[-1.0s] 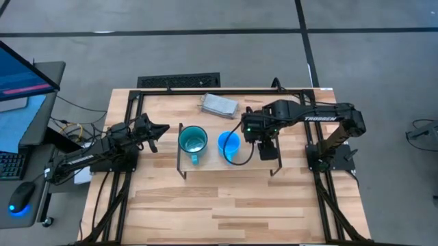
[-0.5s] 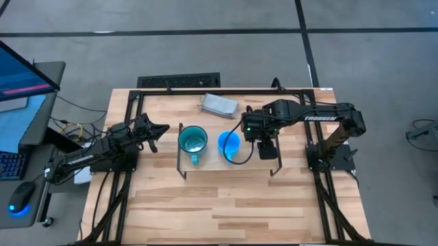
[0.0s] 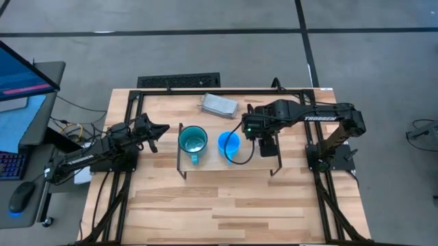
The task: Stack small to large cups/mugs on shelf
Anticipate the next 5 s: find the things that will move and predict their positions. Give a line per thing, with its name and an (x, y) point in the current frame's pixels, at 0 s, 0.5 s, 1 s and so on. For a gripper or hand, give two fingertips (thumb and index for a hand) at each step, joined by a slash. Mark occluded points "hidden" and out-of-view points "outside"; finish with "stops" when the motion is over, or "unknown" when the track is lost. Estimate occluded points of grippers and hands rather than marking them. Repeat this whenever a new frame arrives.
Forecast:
robot's left gripper: (169, 125)/(170, 126) (169, 125)/(170, 126) (169, 125)/(169, 126) (167, 121)/(168, 121) (167, 120)/(167, 121) (165, 116)/(165, 116) (164, 115)/(164, 116) (162, 112)/(162, 112) stops
robot's right gripper: (260, 141)/(259, 131) (255, 133)/(255, 122) (266, 104)/(267, 98) (281, 93)/(281, 92) (280, 101)/(280, 100) (286, 105)/(286, 105) (287, 109)/(287, 109) (282, 112)/(283, 112) (284, 109)/(284, 108) stops

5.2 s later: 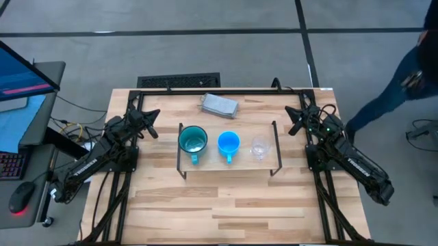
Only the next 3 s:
human hand: outside outside outside outside (4, 215)/(19, 213) (4, 210)/(17, 204) (3, 204)/(15, 194)

